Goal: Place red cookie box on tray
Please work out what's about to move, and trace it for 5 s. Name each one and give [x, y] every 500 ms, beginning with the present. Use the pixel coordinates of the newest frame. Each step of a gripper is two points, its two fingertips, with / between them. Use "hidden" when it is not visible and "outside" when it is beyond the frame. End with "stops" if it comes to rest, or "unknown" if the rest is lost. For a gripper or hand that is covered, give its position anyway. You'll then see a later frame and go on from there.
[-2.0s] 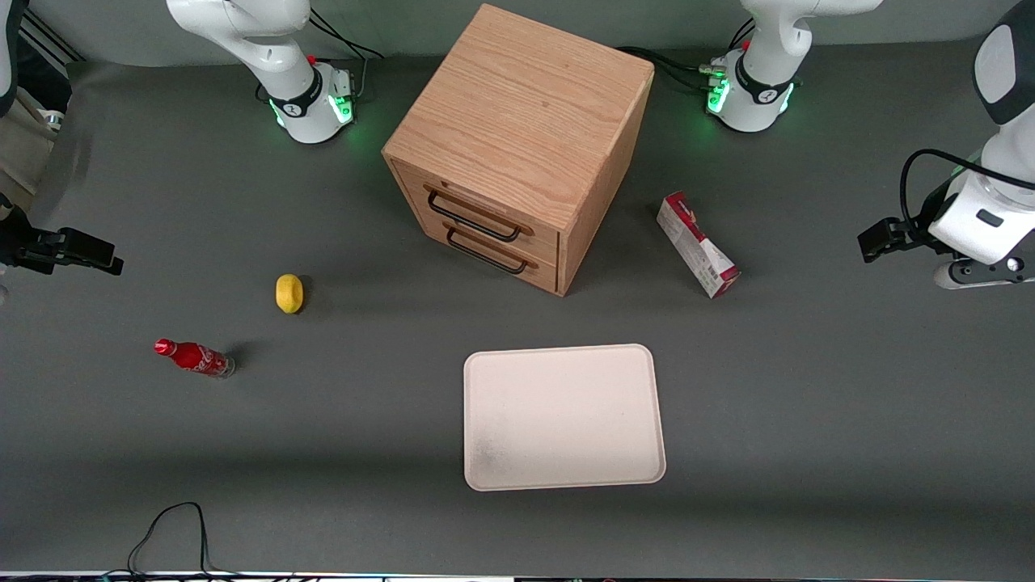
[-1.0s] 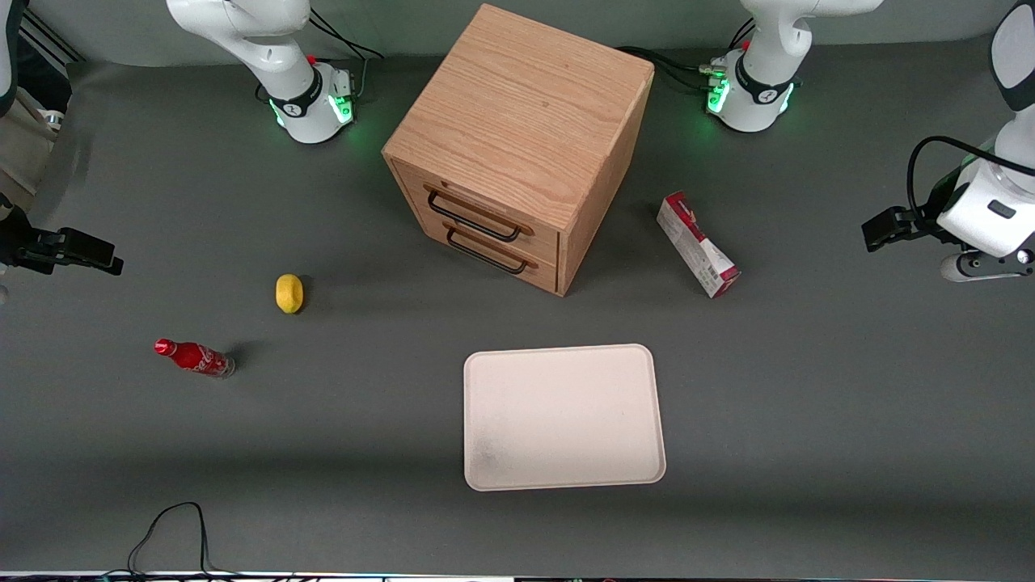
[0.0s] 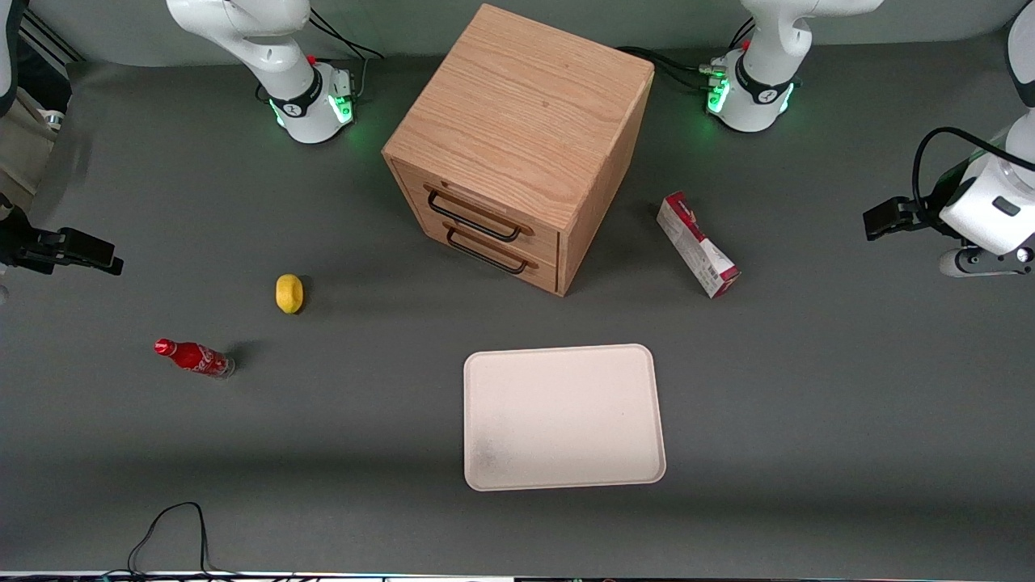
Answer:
red and white cookie box: [699, 244] [699, 244] [699, 244] [699, 244] [699, 244] [699, 244] [699, 244] [699, 244] [700, 244] [713, 242] [743, 241]
gripper: [871, 234]/[940, 229] [860, 229]/[925, 224] [773, 226]/[833, 207] [737, 233]/[791, 211] [719, 235]/[764, 212] [711, 242]/[751, 218] [694, 243]/[728, 218] [680, 238]/[712, 216] [684, 237]/[706, 222] [694, 231]/[696, 230] [722, 232]/[724, 231]

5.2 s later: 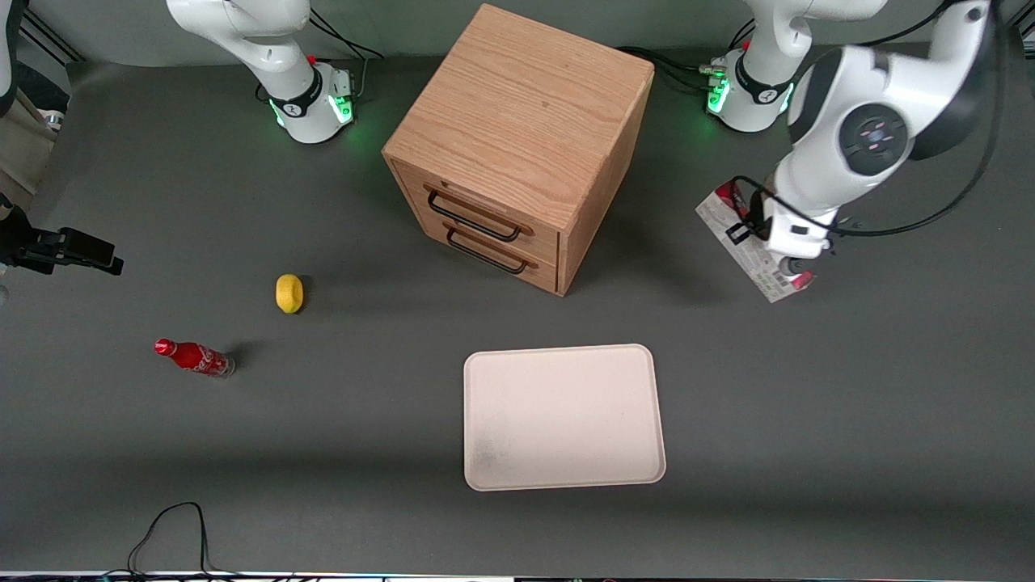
red and white cookie box: [754, 241] [803, 259] [742, 298] [660, 340] [656, 374] [645, 410] stops
gripper: [743, 231]/[745, 229] [799, 241]/[802, 239] [757, 279]/[761, 277] [651, 326]/[654, 326] [649, 359]/[653, 359] [637, 398]/[640, 398] [639, 401]/[642, 401] [625, 401]/[657, 399] [625, 399]/[674, 396] [707, 375]/[765, 371] [820, 297]/[884, 289]

